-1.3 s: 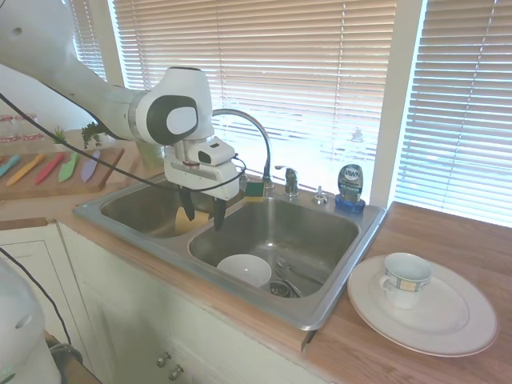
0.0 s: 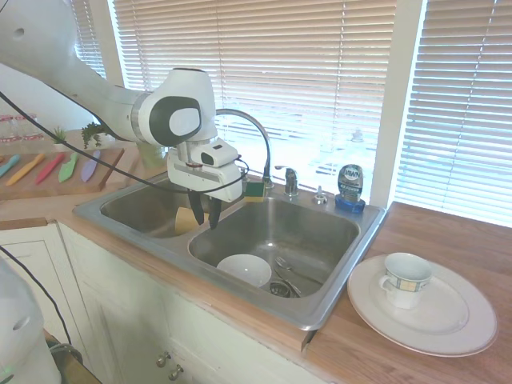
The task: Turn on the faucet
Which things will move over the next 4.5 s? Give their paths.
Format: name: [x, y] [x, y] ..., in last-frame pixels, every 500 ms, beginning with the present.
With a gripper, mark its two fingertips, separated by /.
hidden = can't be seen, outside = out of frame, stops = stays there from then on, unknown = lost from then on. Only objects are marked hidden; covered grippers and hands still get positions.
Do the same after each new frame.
gripper: [215, 229]/[201, 223] [210, 227]/[206, 225] [228, 206]/[228, 206] [261, 191]/[261, 191] [273, 175]/[273, 175] [279, 170]/[279, 170] [282, 162]/[282, 162] [284, 158]/[284, 158] [278, 175]/[278, 175] [259, 207]/[259, 207]

